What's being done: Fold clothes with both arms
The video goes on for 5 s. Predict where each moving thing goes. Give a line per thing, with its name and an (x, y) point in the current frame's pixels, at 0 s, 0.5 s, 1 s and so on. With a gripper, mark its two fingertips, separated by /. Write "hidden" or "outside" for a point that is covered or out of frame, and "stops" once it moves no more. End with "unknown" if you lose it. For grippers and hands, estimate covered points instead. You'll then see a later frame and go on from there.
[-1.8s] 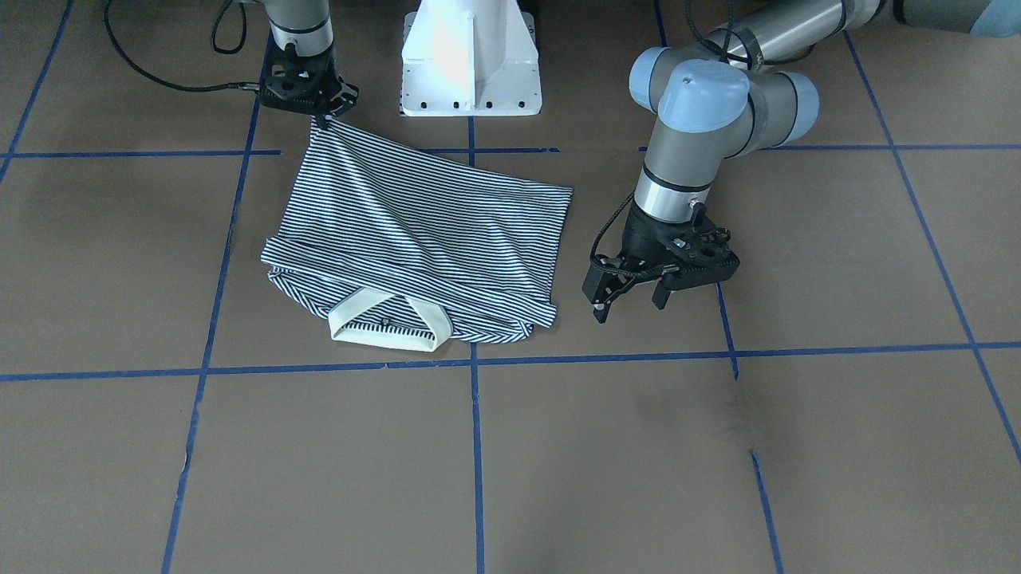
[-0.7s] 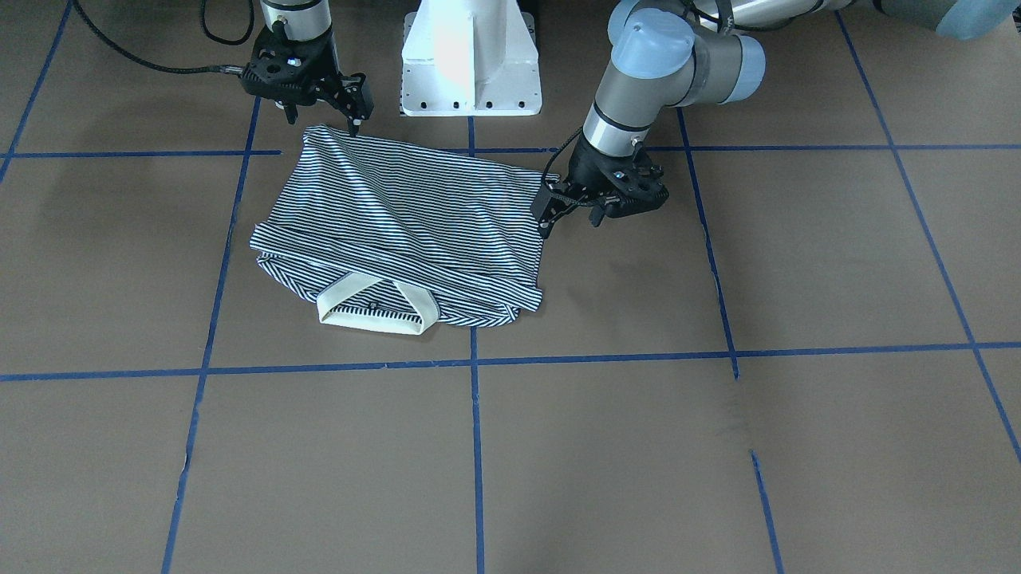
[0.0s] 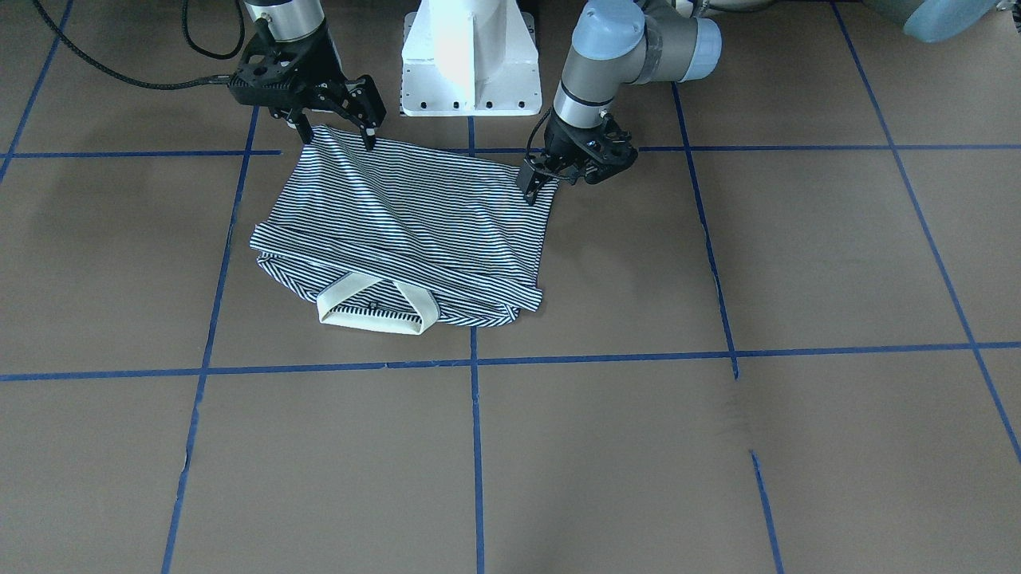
striped shirt with white collar: (407, 233) (407, 233) (407, 233) (407, 233) (407, 233) (409, 234) (414, 238) (437, 264) (460, 291) (479, 313) (486, 325)
robot's left gripper: (565, 181)/(527, 199) (563, 176)/(528, 195) (566, 179)/(536, 196) (560, 179)/(537, 192) (547, 183)/(546, 183) (551, 187)/(551, 187) (584, 224)/(583, 224) (605, 297)/(604, 297) (604, 373)/(603, 373) (591, 427)/(591, 428) (586, 453)/(586, 453)

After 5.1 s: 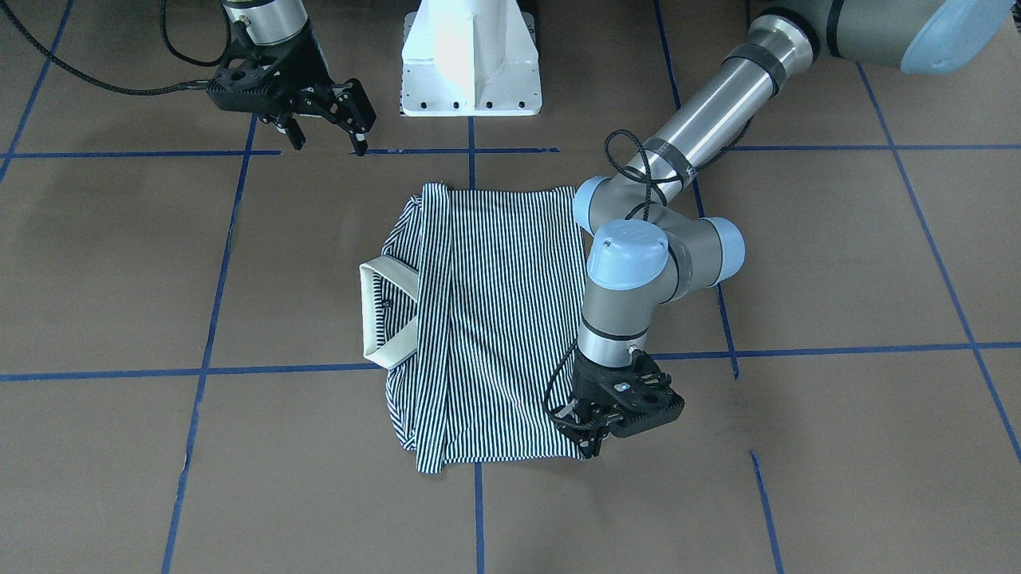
robot's left gripper: (587, 454)/(586, 454) (631, 470)/(591, 480) (650, 439)/(588, 451) (643, 354)/(580, 362) (649, 309)/(585, 315) (677, 288)/(617, 293) (703, 269)/(645, 276) stops
robot's right gripper: (362, 152)/(305, 147) (363, 153)/(305, 148) (374, 160)/(317, 155) (409, 189)/(353, 182) (444, 205)/(389, 198) (461, 197)/(408, 193) (460, 195)/(407, 193) (460, 200)/(408, 200) (455, 204)/(404, 204) (448, 208)/(397, 207) (438, 208)/(386, 207)

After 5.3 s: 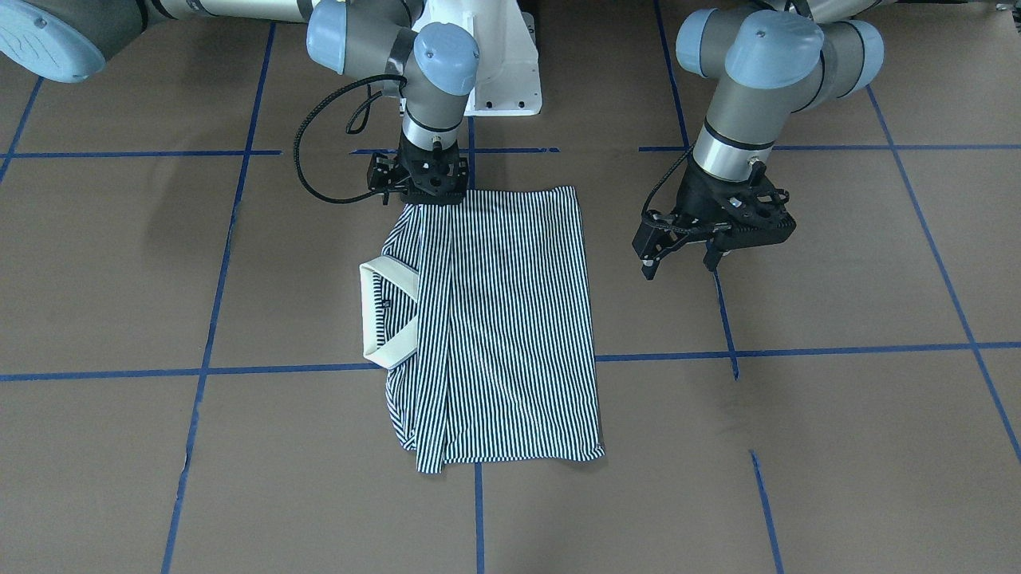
robot's right gripper: (440, 202)/(388, 202) (455, 194)/(404, 196) (452, 198)/(402, 200) (446, 203)/(395, 204) (436, 208)/(385, 208) (416, 204)/(364, 205) (391, 210)/(338, 210) (402, 215)/(347, 218) (447, 247)/(392, 257) (450, 256)/(396, 266) (434, 252)/(381, 259)

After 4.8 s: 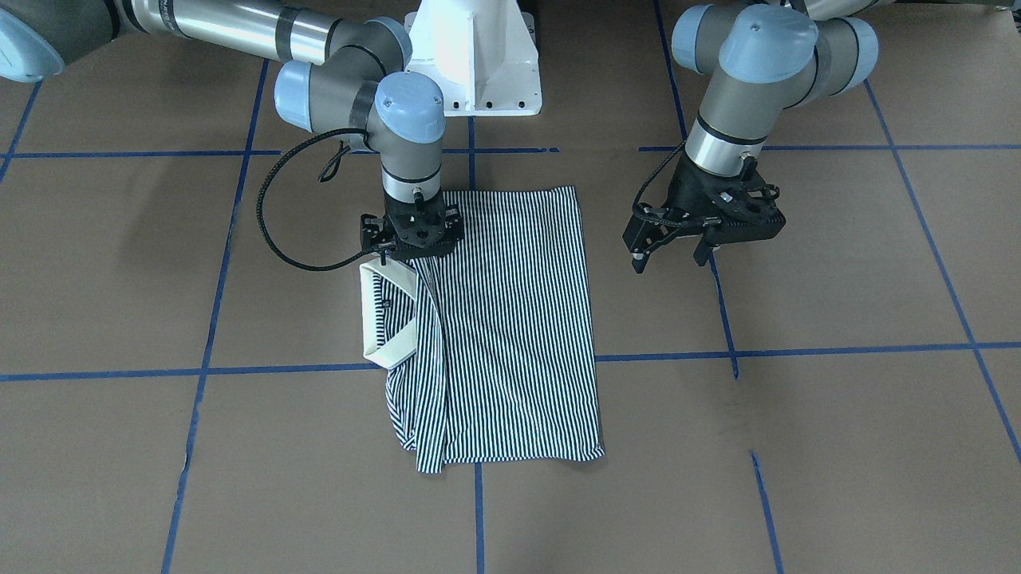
robot's right gripper: (439, 254)/(386, 261) (430, 253)/(377, 258) (424, 254)/(370, 259) (412, 258)/(358, 262) (384, 264)/(328, 268) (364, 272)/(306, 276) (329, 290)/(269, 294) (345, 300)/(281, 306) (413, 328)/(351, 338) (438, 339)/(379, 349) (423, 334)/(366, 343)

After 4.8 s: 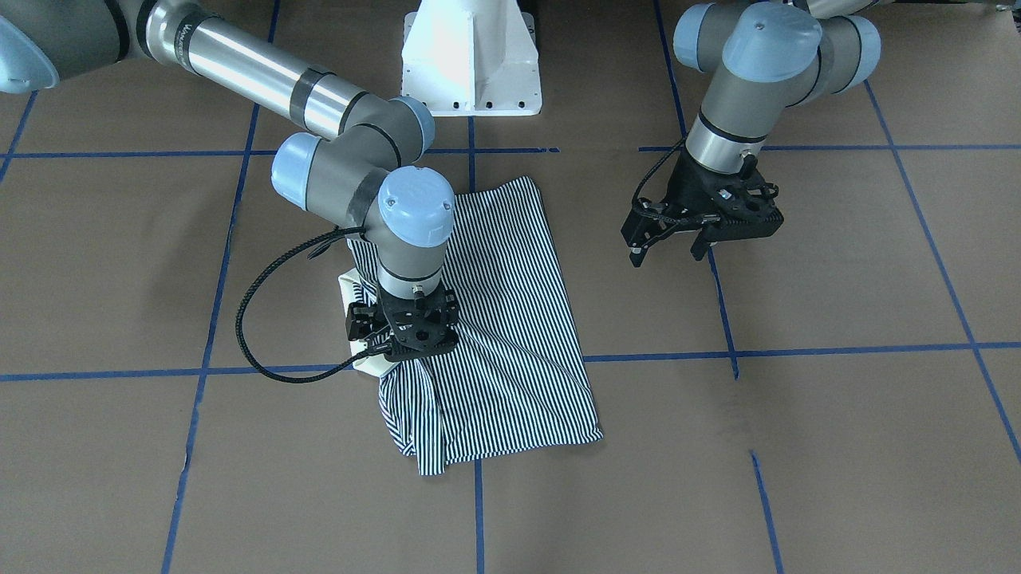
striped shirt with white collar: (471, 322) (469, 322) (467, 322) (465, 323) (463, 324) (443, 331) (434, 335) stops
robot's left gripper: (693, 259)/(636, 264) (693, 259)/(637, 264) (694, 259)/(637, 265) (694, 260)/(637, 266) (692, 260)/(635, 265) (689, 258)/(632, 263) (688, 256)/(630, 260) (688, 251)/(630, 254) (685, 243)/(626, 243) stops
robot's right gripper: (431, 337)/(374, 346) (415, 332)/(358, 340) (406, 336)/(348, 342) (400, 341)/(341, 347) (378, 350)/(318, 356) (330, 356)/(265, 367) (357, 356)/(290, 369) (400, 406)/(336, 423) (401, 430)/(337, 449) (396, 433)/(333, 451) (390, 436)/(327, 454)

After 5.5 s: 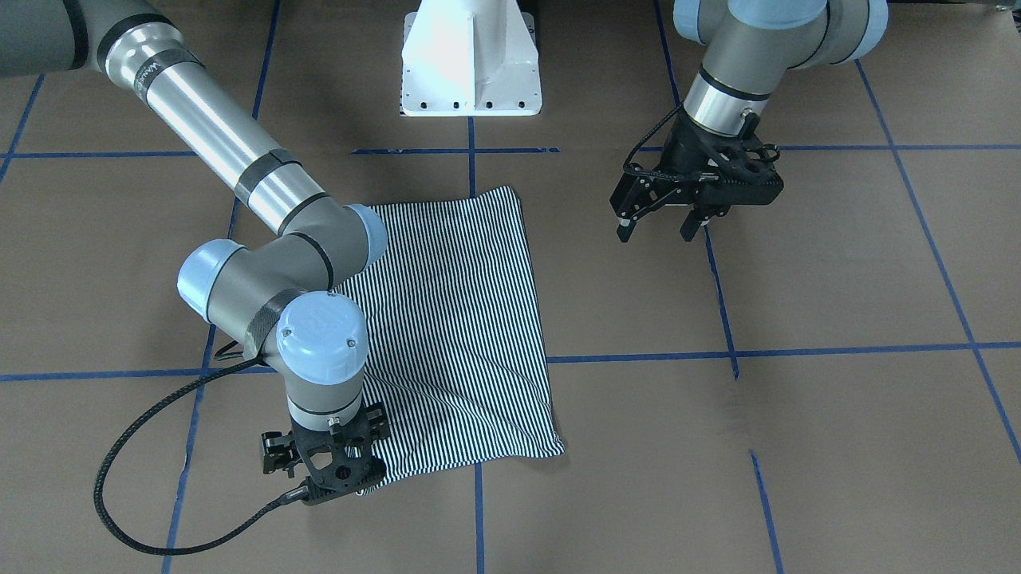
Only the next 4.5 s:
robot's left gripper: (682, 240)/(623, 240) (679, 238)/(620, 238) (647, 216)/(594, 222) (561, 172)/(518, 188) (536, 212)/(498, 231) (526, 203)/(489, 222) (523, 198)/(488, 216) (523, 205)/(493, 221) (514, 213)/(502, 219) (510, 212)/(509, 212)
robot's right gripper: (361, 452)/(295, 472) (303, 477)/(230, 501) (332, 442)/(259, 463) (320, 348)/(253, 362) (332, 330)/(267, 339) stops

